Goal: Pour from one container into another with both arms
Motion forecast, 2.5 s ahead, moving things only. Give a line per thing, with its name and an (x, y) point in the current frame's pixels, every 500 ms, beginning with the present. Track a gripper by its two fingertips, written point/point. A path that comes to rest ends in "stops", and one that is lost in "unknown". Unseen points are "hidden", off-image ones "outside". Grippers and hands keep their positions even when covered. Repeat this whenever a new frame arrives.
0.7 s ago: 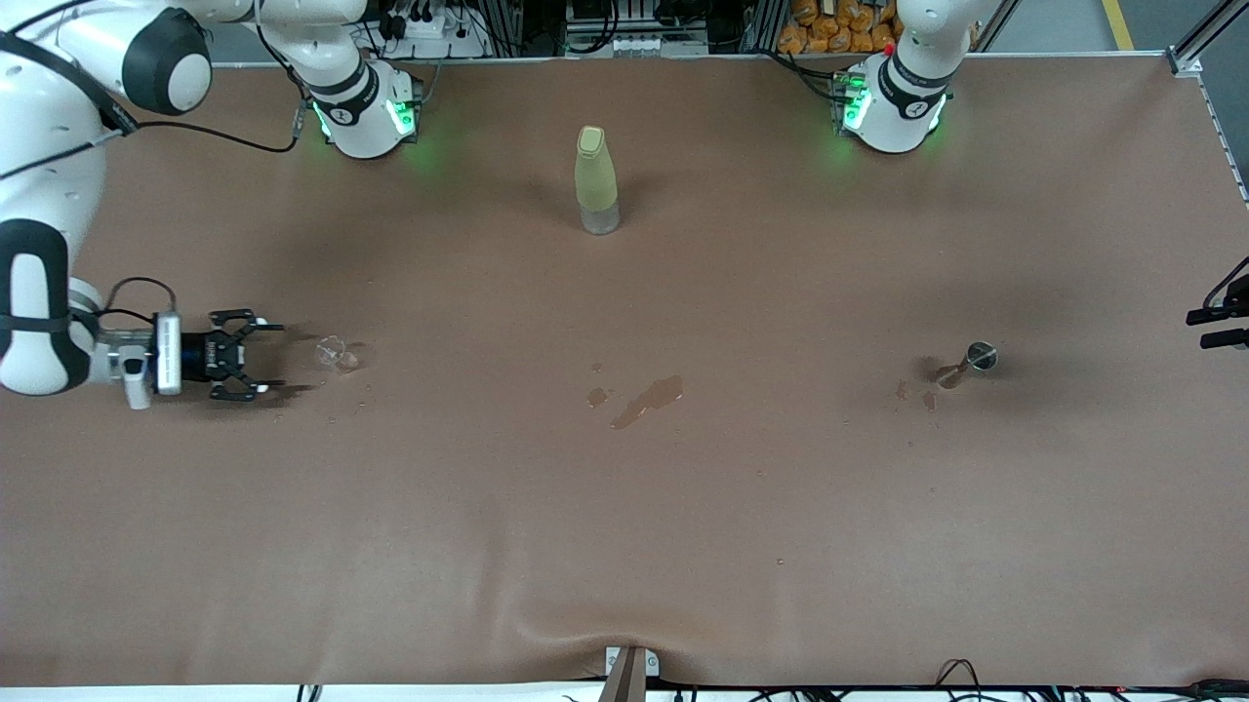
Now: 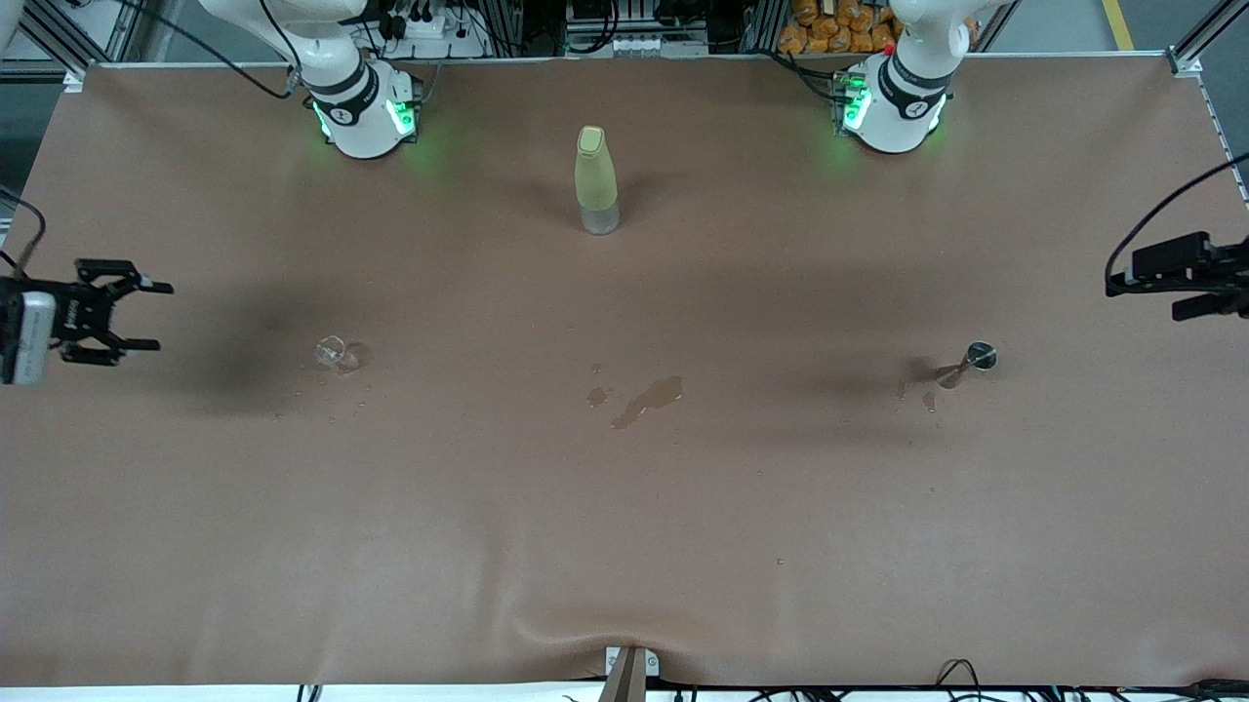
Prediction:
robot's left gripper: (1116, 294)/(1177, 315) (1067, 276)/(1143, 283) (1022, 273)/(1101, 271) (1038, 270)/(1118, 265) (1076, 267)/(1157, 266) (1076, 265)/(1159, 267)
robot's right gripper: (156, 342)/(169, 290) (52, 287)/(95, 246) (52, 240)/(123, 219) (75, 232)/(156, 224) (48, 247)/(131, 242) (36, 249)/(118, 247)

